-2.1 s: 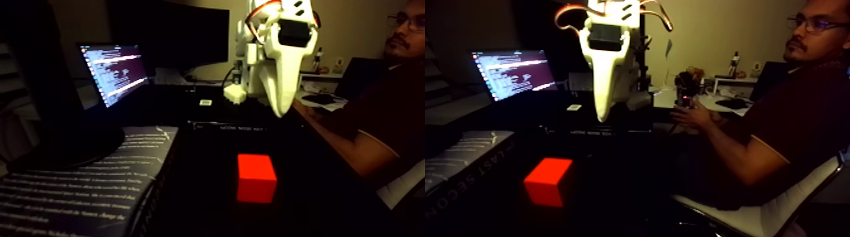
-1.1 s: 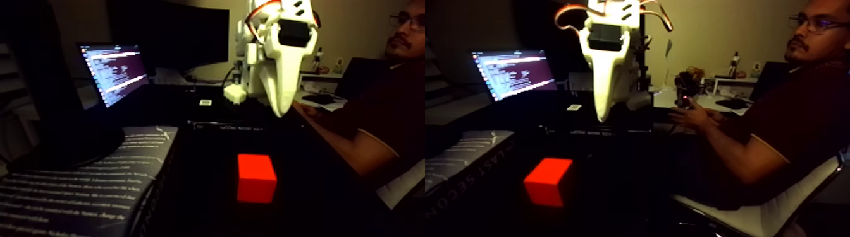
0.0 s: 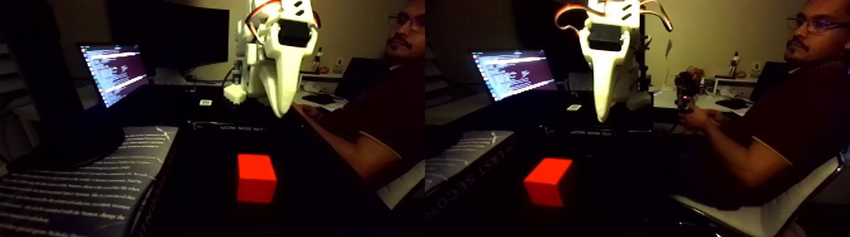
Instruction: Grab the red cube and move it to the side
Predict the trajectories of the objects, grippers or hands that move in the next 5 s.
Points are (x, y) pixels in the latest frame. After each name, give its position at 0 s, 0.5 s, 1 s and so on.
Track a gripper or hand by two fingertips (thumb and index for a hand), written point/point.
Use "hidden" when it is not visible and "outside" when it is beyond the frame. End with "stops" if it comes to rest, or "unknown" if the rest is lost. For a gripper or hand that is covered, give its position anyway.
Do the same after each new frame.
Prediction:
white gripper: (278, 113)/(282, 117) (278, 113)/(282, 117) (278, 113)/(282, 117) (278, 113)/(282, 117) (278, 113)/(282, 117) (278, 114)/(282, 118) (277, 111)/(282, 114) (277, 100)/(283, 100) (274, 95)/(281, 93) (262, 106)/(270, 104) (248, 122)/(260, 123)
hand on the left: (692, 111)/(683, 115) (696, 113)/(689, 117) (694, 93)/(685, 96) (687, 87)/(677, 89) (687, 89)/(676, 91) (687, 89)/(676, 91) (687, 86)/(677, 89) (687, 77)/(678, 80) (686, 68)/(677, 71) (685, 62)/(676, 66) (684, 58)/(675, 62)
hand on the right: (701, 111)/(695, 110) (729, 62)/(725, 54) (719, 51)/(713, 44) (703, 86)/(696, 82) (703, 90)/(696, 86) (703, 90)/(696, 86) (703, 88)/(696, 84) (702, 82)/(696, 77) (701, 75)/(696, 70) outside outside

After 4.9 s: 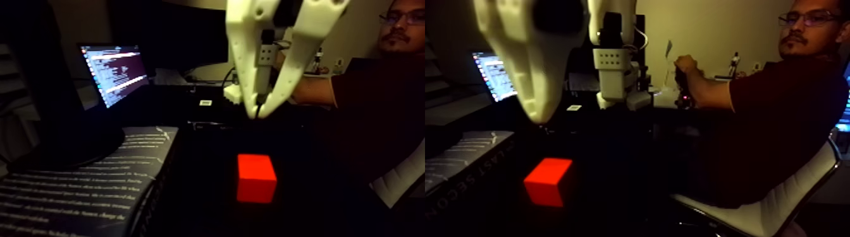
white gripper: (251, 118)/(260, 118) (235, 138)/(256, 144) (240, 136)/(287, 150) (239, 148)/(299, 165) (229, 154)/(290, 171) (230, 155)/(288, 167) (231, 160)/(287, 172) (230, 164)/(286, 179) (230, 167)/(301, 183) (227, 177)/(299, 195) (228, 177)/(272, 189)

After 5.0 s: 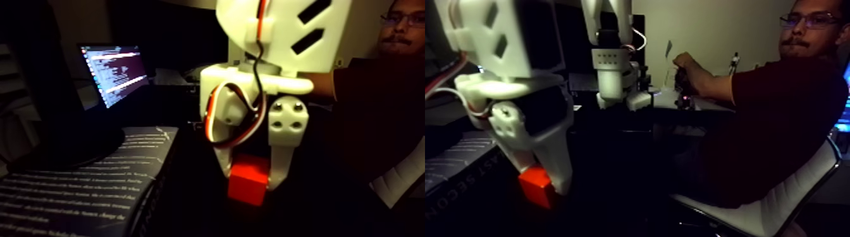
red cube: (248, 180) (248, 175) (232, 114) (215, 52) (157, 28) (152, 78) (137, 117) (121, 140) (115, 148) stops
white gripper: (228, 177)/(272, 189) (228, 172)/(270, 184) (225, 109)/(259, 121) (222, 46)/(247, 58) (163, 27)/(173, 37) (157, 81)/(156, 89) (141, 121)/(135, 130) (124, 141)/(116, 150) (119, 142)/(110, 153) (124, 140)/(116, 158) (141, 130)/(142, 149)

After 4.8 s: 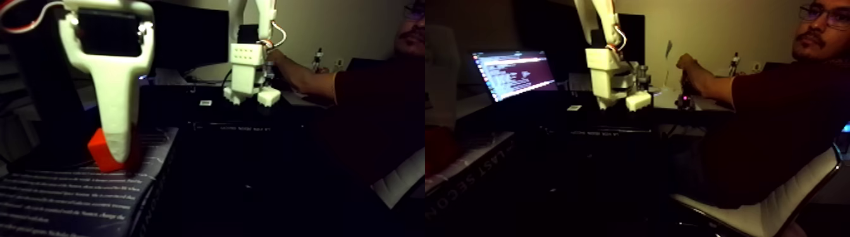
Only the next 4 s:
white gripper: (126, 140)/(120, 162) (163, 115)/(175, 130) (200, 90)/(231, 98) (233, 73)/(277, 76) (251, 88)/(279, 92) (268, 103)/(281, 107) (279, 113)/(283, 117) stops
hand on the left: (687, 57)/(679, 61) (687, 62)/(678, 66) (687, 66)/(678, 70) (687, 72)/(677, 75) (687, 79)/(677, 82) (687, 86)/(677, 89) (687, 90)/(677, 93) (687, 90)/(676, 93) (656, 114)/(647, 119)
hand on the right: outside outside outside (701, 75)/(696, 71) (702, 81)/(696, 77) (702, 87)/(696, 83) (703, 90)/(696, 86) (703, 90)/(696, 86) (704, 99)/(696, 99)

